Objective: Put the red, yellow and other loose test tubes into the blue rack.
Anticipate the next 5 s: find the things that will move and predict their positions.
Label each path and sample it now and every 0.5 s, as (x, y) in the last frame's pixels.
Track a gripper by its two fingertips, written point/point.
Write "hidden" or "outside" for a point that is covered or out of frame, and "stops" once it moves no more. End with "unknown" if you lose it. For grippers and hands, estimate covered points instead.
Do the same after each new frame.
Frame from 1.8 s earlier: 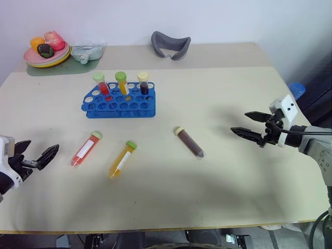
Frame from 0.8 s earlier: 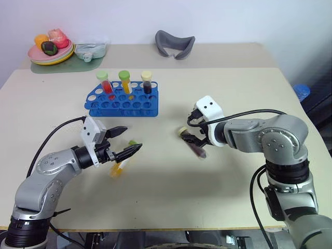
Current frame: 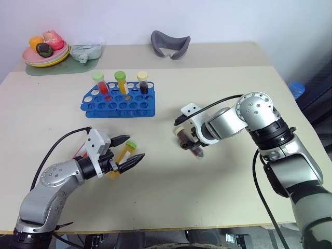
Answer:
dark brown test tube with cream cap: (190, 143) (190, 142) (190, 140) (156, 111) (132, 86) (133, 87) (136, 89) (137, 88) (143, 92) (184, 120) (205, 138)
left gripper: (130, 136)/(145, 154) (133, 141)/(146, 161) (135, 143)/(148, 163) (109, 129)/(126, 143) (90, 118)/(111, 128) (86, 116)/(108, 125) (86, 115)/(108, 124) (88, 116)/(109, 125) (90, 118)/(111, 128) (101, 117)/(121, 128) (121, 120)/(139, 134)
right gripper: (198, 133)/(182, 146) (195, 135)/(184, 143) (192, 136)/(184, 141) (160, 105)/(150, 114) (136, 84)/(126, 91) (138, 87)/(127, 92) (141, 88)/(129, 93) (142, 86)/(130, 91) (146, 87)/(134, 94) (180, 111)/(173, 122) (208, 133)/(204, 145)

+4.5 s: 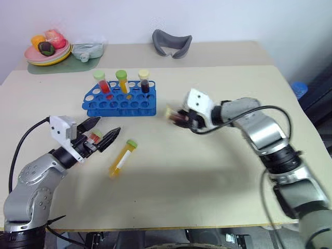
dark brown test tube with cream cap: (184, 120) (205, 138) (205, 138) (204, 138) (204, 136) (173, 112) (132, 82) (135, 88) (135, 91) (139, 96) (142, 98)
left gripper: (101, 117)/(121, 128) (121, 120)/(139, 134) (129, 121)/(146, 135) (133, 122)/(150, 137) (133, 122)/(150, 137) (120, 120)/(138, 134) (97, 116)/(117, 127) (92, 115)/(113, 125) (92, 115)/(113, 125) (94, 120)/(115, 131) (98, 126)/(119, 140)
right gripper: (180, 111)/(173, 122) (208, 133)/(204, 145) (208, 131)/(204, 145) (207, 130)/(203, 145) (205, 130)/(202, 142) (176, 109)/(169, 117) (137, 80)/(125, 87) (139, 86)/(128, 91) (140, 89)/(128, 93) (144, 81)/(130, 95) (157, 88)/(145, 110)

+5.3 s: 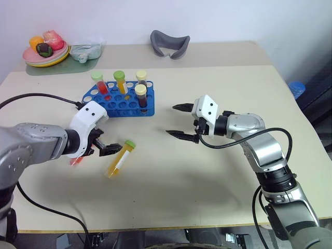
yellow test tube with green cap: (121, 159) (121, 159) (121, 159) (118, 152) (113, 143) (108, 134) (108, 78) (118, 85) (125, 87) (125, 89) (124, 91)
left gripper: (102, 132)/(122, 147) (112, 139)/(132, 154) (114, 147)/(135, 158) (112, 142)/(130, 150) (110, 135)/(122, 140) (107, 128)/(115, 130) (100, 72)/(114, 71) (110, 78)/(123, 79) (117, 80)/(130, 80) (118, 82)/(131, 82) (117, 84)/(130, 84)
right gripper: (172, 107)/(165, 131) (172, 124)/(169, 149) (174, 138)/(174, 165) (173, 138)/(174, 165) (173, 138)/(173, 165) (172, 137)/(172, 165) (167, 131)/(164, 158) (166, 131)/(162, 157) (167, 126)/(162, 151) (169, 111)/(158, 133) (171, 114)/(158, 133)

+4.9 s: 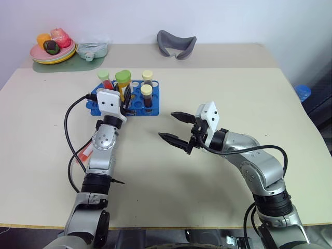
yellow test tube with green cap: (124, 90) (126, 93) (125, 99) (123, 99) stops
red test tube with pale green cap: (91, 147) (94, 148) (93, 148) (92, 149) (90, 149) (90, 149) (90, 149) (60, 69) (88, 84) (93, 87) (98, 90)
left gripper: (117, 84)/(130, 84) (119, 87)/(131, 87) (105, 77)/(131, 82) (83, 87)/(111, 96) (81, 135)/(103, 148) (79, 143)/(100, 154) (86, 146)/(94, 150) (53, 68)/(70, 69) (80, 81)/(94, 80) (86, 85)/(99, 84) (91, 88)/(104, 87)
right gripper: (171, 114)/(158, 133) (170, 114)/(158, 133) (169, 116)/(157, 135) (167, 117)/(156, 138) (165, 119)/(154, 140) (162, 123)/(152, 144) (162, 123)/(151, 144) (165, 122)/(154, 142) (164, 114)/(152, 132) (166, 113)/(153, 131) (167, 113)/(154, 131)

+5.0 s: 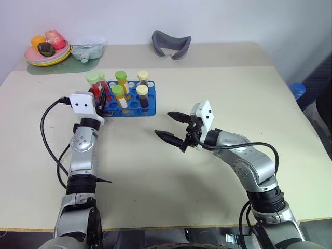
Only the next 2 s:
red test tube with pale green cap: (98, 90) (97, 92) (99, 100) (99, 100) (103, 99)
left gripper: (91, 88)/(104, 87) (90, 90)/(103, 89) (87, 94)/(114, 96) (68, 97)/(96, 102) (46, 127)/(74, 134)
right gripper: (167, 113)/(154, 131) (167, 114)/(154, 132) (167, 114)/(154, 132) (174, 117)/(162, 136) (221, 115)/(210, 132)

